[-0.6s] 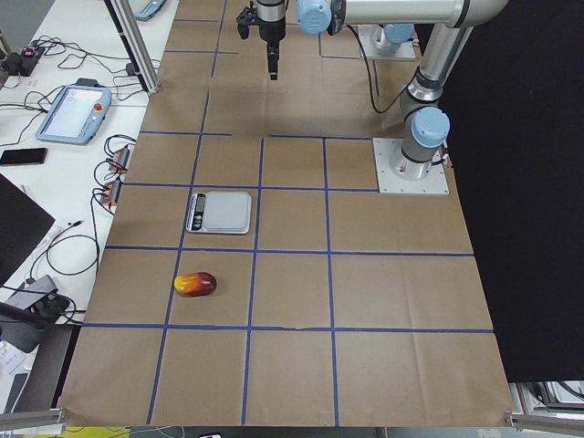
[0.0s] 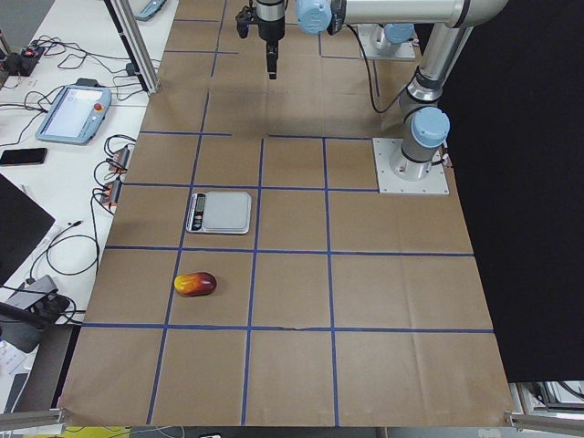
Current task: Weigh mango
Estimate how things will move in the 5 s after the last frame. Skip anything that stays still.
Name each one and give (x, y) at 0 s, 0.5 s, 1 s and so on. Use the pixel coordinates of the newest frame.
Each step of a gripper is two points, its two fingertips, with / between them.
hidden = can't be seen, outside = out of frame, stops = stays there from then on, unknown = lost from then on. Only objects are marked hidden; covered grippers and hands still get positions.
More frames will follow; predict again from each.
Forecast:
red and yellow mango: (195, 284) (195, 284) (195, 284) (195, 284) (195, 284) (195, 284) (195, 285) (194, 286) (202, 265) (209, 242) (215, 212)
robot gripper: (273, 78)/(274, 63) (255, 119)/(254, 108) (238, 160)/(234, 152) (217, 210)/(215, 198) (195, 265)/(197, 246) (181, 301)/(185, 277) (184, 301)/(188, 277) (187, 301)/(191, 277) (194, 281)/(198, 258) (202, 257)/(206, 235) (211, 225)/(214, 206)

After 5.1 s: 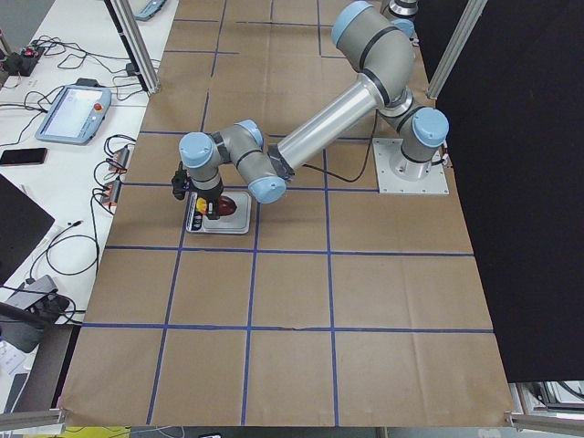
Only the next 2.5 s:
robot gripper: (213, 218)/(215, 200) (214, 201)/(216, 183) (215, 183)/(217, 167) (225, 159)/(226, 144) (248, 125)/(248, 110) (272, 91)/(271, 75)

